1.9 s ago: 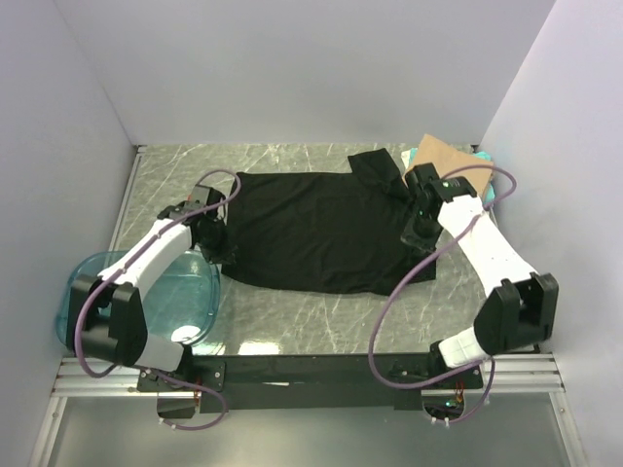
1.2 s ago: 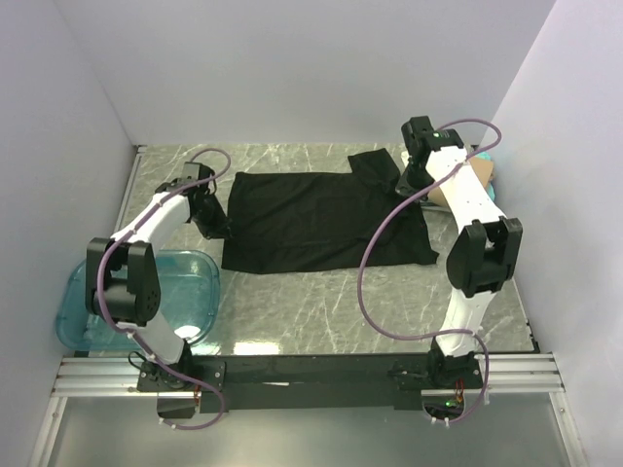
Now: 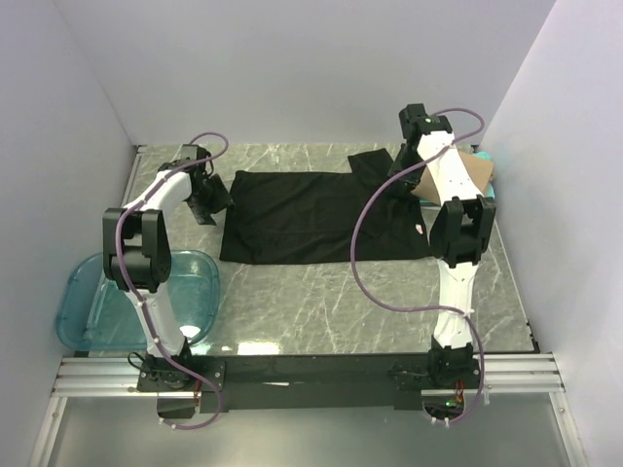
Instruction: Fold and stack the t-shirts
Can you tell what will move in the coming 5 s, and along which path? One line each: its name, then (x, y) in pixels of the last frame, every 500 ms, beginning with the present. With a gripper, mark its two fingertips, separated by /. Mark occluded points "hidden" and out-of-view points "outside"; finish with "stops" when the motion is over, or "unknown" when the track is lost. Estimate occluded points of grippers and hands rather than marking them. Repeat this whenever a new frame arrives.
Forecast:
robot's left gripper: (217, 224)/(234, 213) (217, 222)/(235, 211) (218, 232)/(235, 221) (218, 234)/(236, 223) (218, 234)/(236, 224) (219, 234)/(236, 225) stops
robot's right gripper: (394, 189)/(404, 193) (383, 212)/(395, 217) (372, 227)/(382, 231) (372, 235)/(379, 237) (374, 235)/(375, 235) (373, 220)/(373, 220) (373, 223)/(374, 224) (374, 224)/(374, 224) (372, 214)/(372, 214) (364, 203)/(364, 203) (356, 204)/(356, 204)

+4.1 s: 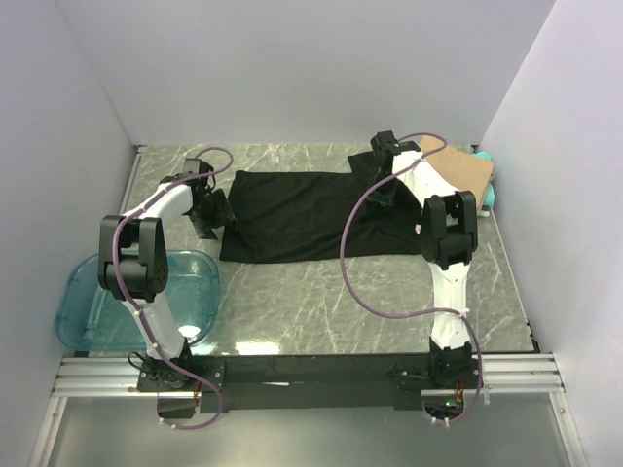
robot's left gripper: (218, 238)/(236, 228) (218, 239)/(236, 229) (218, 239)/(235, 229) (219, 238)/(237, 228) (225, 235)/(241, 226) (228, 233)/(241, 224) (233, 230)/(240, 225) (235, 226)/(236, 225) (228, 223)/(231, 222) (211, 225)/(230, 213) (253, 224)/(275, 214)
robot's right gripper: (370, 213)/(370, 213) (361, 202)/(361, 202) (354, 203)/(354, 203) (344, 198)/(358, 203) (400, 216)/(414, 225) (417, 234)/(430, 244) (424, 237)/(436, 247) (430, 247)/(430, 247) (431, 249)/(431, 249) (428, 245)/(436, 250) (415, 218)/(427, 226)

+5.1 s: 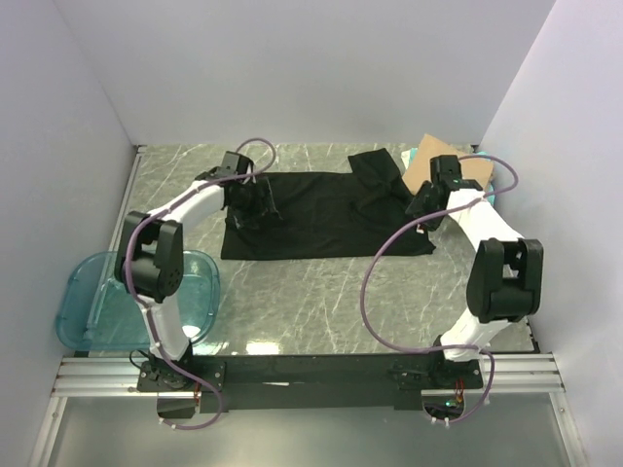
black t-shirt: (329, 212) (329, 212) (328, 221) (329, 240) (330, 249) (330, 249) (331, 249) (335, 253) (342, 263) (339, 272) (338, 272)
robot's left gripper: (259, 227)/(281, 217) (260, 241)/(280, 232) (255, 252)/(276, 242) (253, 273)/(274, 264) (248, 291)/(271, 282) (255, 272)/(278, 263) (259, 278)/(282, 270) (267, 279)/(289, 272) (274, 290)/(296, 285) (262, 302)/(287, 297) (267, 290)/(293, 284)
robot's right gripper: (407, 220)/(419, 227) (389, 239)/(399, 245) (390, 252)/(400, 258) (394, 279)/(404, 286) (404, 291)/(414, 299) (403, 249)/(414, 257) (398, 268)/(409, 274) (405, 281)/(415, 287) (418, 291)/(428, 300) (426, 275)/(437, 284) (390, 263)/(401, 269)

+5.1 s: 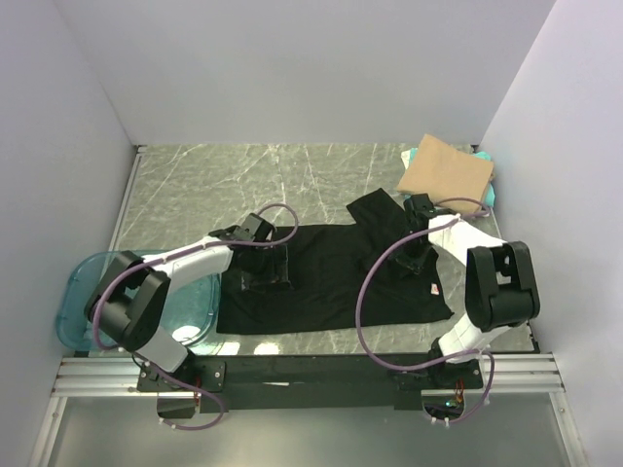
robot's left gripper: (266, 292)/(292, 287) (272, 294)/(298, 289) (272, 293)/(300, 289) (233, 230)/(253, 221) (237, 231)/(247, 228) (242, 230)/(252, 227) (250, 231)/(251, 231) (252, 233)/(252, 233) stops
robot's right gripper: (390, 270)/(400, 276) (395, 275)/(405, 281) (407, 281)/(418, 288) (412, 233)/(423, 240) (405, 228)/(416, 235) (400, 209)/(411, 215) (395, 193)/(404, 197) (395, 194)/(404, 197) (394, 197)/(403, 199) (389, 193)/(399, 195) (394, 195)/(396, 196)

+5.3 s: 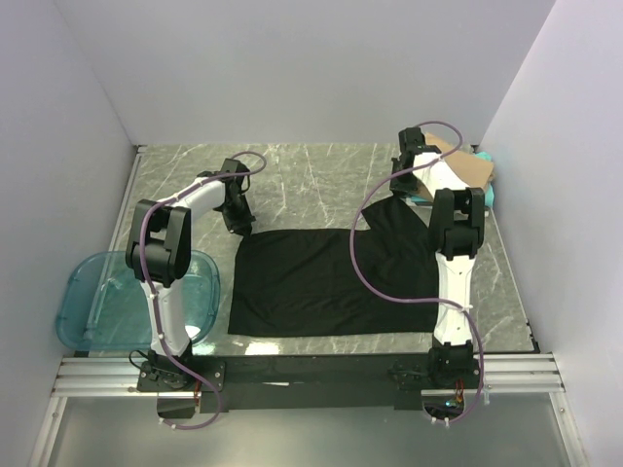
black t-shirt: (349, 277) (349, 275) (348, 257) (344, 256) (342, 262) (342, 267) stops
robot's left gripper: (250, 237)/(250, 237) (250, 224)/(250, 224) (248, 209)/(248, 209) (244, 214)/(244, 214) (246, 230)/(246, 230) (238, 238)/(238, 238) (242, 250)/(242, 250) (238, 265)/(238, 265) (242, 257)/(253, 253) (258, 253)/(268, 249) (260, 255)/(270, 251)
robot's right gripper: (396, 196)/(396, 196) (401, 187)/(401, 187) (405, 165)/(405, 165) (415, 179)/(415, 179) (420, 217)/(420, 217) (426, 231)/(426, 231) (430, 244)/(430, 244) (432, 260)/(432, 260) (422, 248)/(441, 254) (396, 241)/(409, 245) (393, 242)/(402, 244)

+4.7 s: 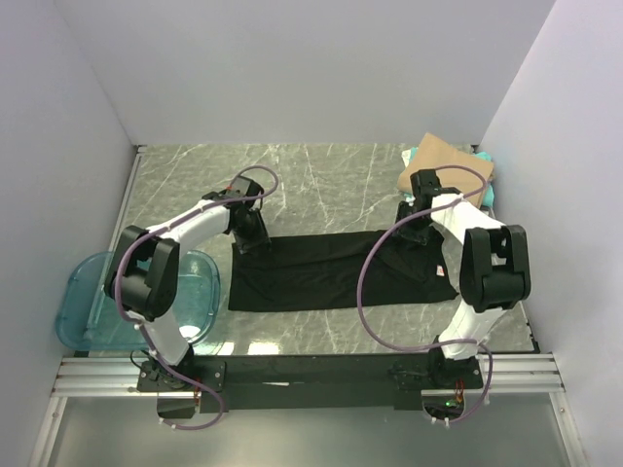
robot's right gripper: (394, 242)/(407, 246) (394, 243)/(399, 245) (394, 246)/(394, 246) (386, 255)/(386, 255) (375, 270)/(375, 270) (367, 266)/(379, 270) (386, 260)/(398, 265) (390, 284)/(401, 289) (398, 264)/(409, 269) (409, 255)/(419, 260) (418, 250)/(427, 255)

